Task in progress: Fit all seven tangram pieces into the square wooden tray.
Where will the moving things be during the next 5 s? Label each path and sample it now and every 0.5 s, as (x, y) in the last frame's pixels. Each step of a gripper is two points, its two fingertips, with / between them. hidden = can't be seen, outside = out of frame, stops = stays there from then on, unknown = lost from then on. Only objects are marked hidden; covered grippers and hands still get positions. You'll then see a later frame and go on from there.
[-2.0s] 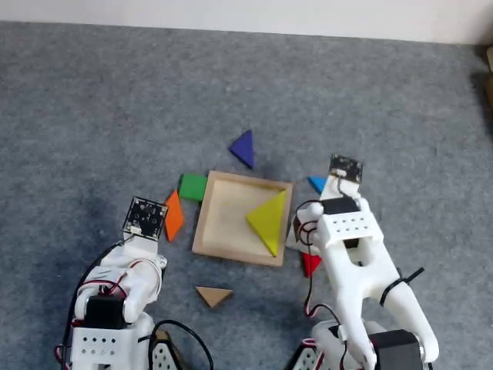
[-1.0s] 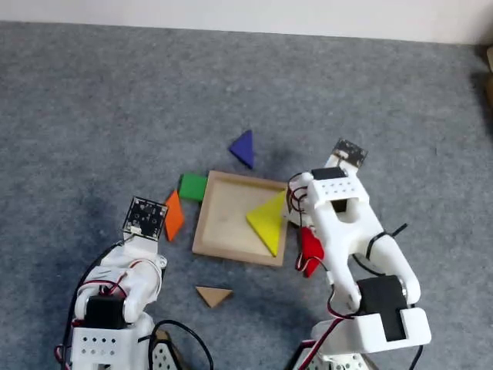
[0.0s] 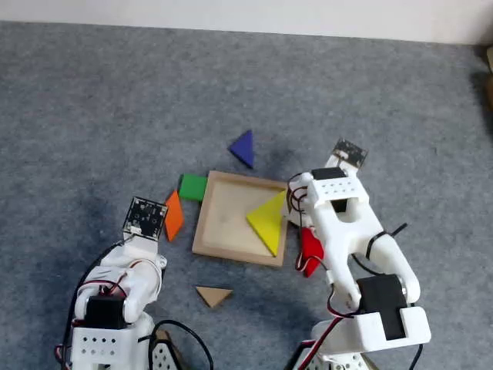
large red triangle: (314, 247) (318, 249) (321, 251) (323, 252) (323, 252) (321, 250) (321, 252) (319, 252) stops
right gripper: (299, 228)/(330, 244) (301, 230)/(333, 244) (302, 232)/(336, 244) (303, 233)/(337, 242) (303, 230)/(337, 239) (303, 233)/(337, 242) (303, 236)/(337, 245) (296, 245)/(330, 251) stops

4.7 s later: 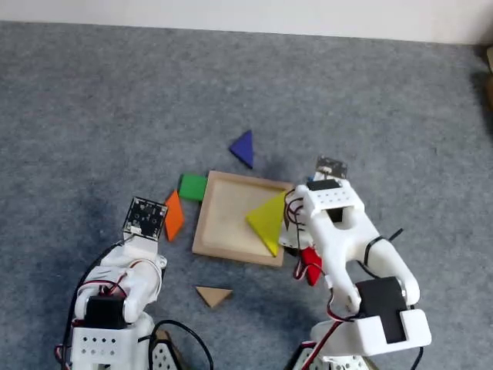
large red triangle: (316, 252) (316, 250) (316, 249) (316, 248) (319, 247) (318, 230) (317, 214) (317, 214) (318, 215) (320, 217) (324, 220)
right gripper: (297, 251)/(331, 256) (298, 245)/(331, 254) (299, 239)/(330, 252) (300, 237)/(330, 251) (302, 237)/(333, 248) (305, 231)/(336, 238) (305, 221)/(338, 227) (301, 203)/(335, 214) (299, 194)/(333, 208) (301, 199)/(334, 212) (306, 203)/(339, 216)

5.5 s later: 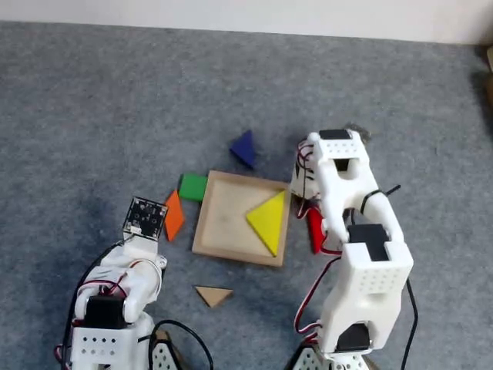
large red triangle: (324, 220) (331, 217) (334, 214) (332, 212) (336, 208) (334, 202) (320, 189) (309, 180) (311, 181) (316, 182) (322, 194)
small light blue triangle: hidden hidden hidden hidden hidden (320, 169) (321, 163) (321, 158) hidden hidden hidden
right gripper: (307, 204)/(340, 216) (307, 202)/(341, 210) (296, 203)/(332, 202) (281, 207)/(315, 195) (309, 213)/(340, 200) (326, 218)/(354, 202) (330, 212)/(356, 197) (321, 202)/(349, 187) (302, 190)/(332, 176) (298, 176)/(328, 162) (310, 173)/(340, 160)

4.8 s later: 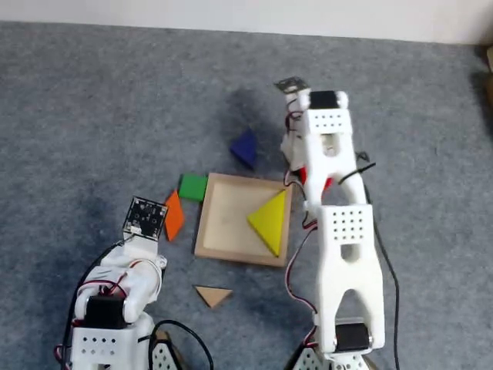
large red triangle: (318, 181) (327, 214) (327, 218) (327, 221) (323, 230) (322, 233) (321, 237) (323, 241) (324, 245) stops
right gripper: (302, 171)/(332, 158) (322, 177)/(351, 163) (324, 197)/(354, 187) (316, 211)/(349, 211) (315, 216)/(349, 217) (311, 224)/(345, 228) (307, 231)/(341, 238) (308, 233)/(342, 237) (310, 233)/(344, 233) (311, 221)/(345, 219) (310, 234)/(344, 231)

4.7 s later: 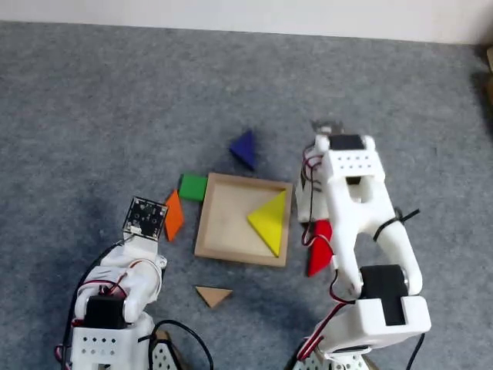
large red triangle: (325, 247) (322, 248) (320, 250) (320, 250) (320, 250) (319, 260) (317, 273) (316, 273) (312, 274) (298, 274) (285, 275)
right gripper: (311, 227)/(345, 224) (309, 239)/(343, 236) (308, 249)/(342, 245) (309, 247)/(341, 239) (308, 250)/(341, 245) (310, 248)/(343, 244) (313, 244)/(345, 239) (311, 252)/(343, 246) (302, 274)/(334, 266) (297, 263)/(328, 254) (292, 253)/(321, 242)

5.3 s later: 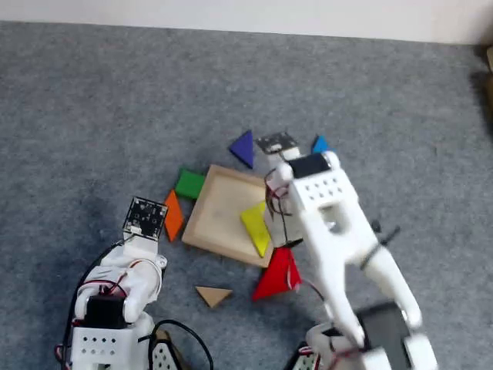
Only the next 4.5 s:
large red triangle: (277, 275) (277, 275) (277, 275) (276, 275) (282, 277) (286, 278) (285, 278) (296, 294) (310, 313) (310, 313)
right gripper: (289, 247)/(317, 234) (270, 275)/(299, 260) (259, 289)/(289, 273) (253, 298)/(283, 281) (257, 289)/(288, 277) (261, 282)/(293, 274) (263, 280)/(296, 273) (286, 274)/(316, 263) (315, 268)/(341, 254) (314, 293)/(340, 277)

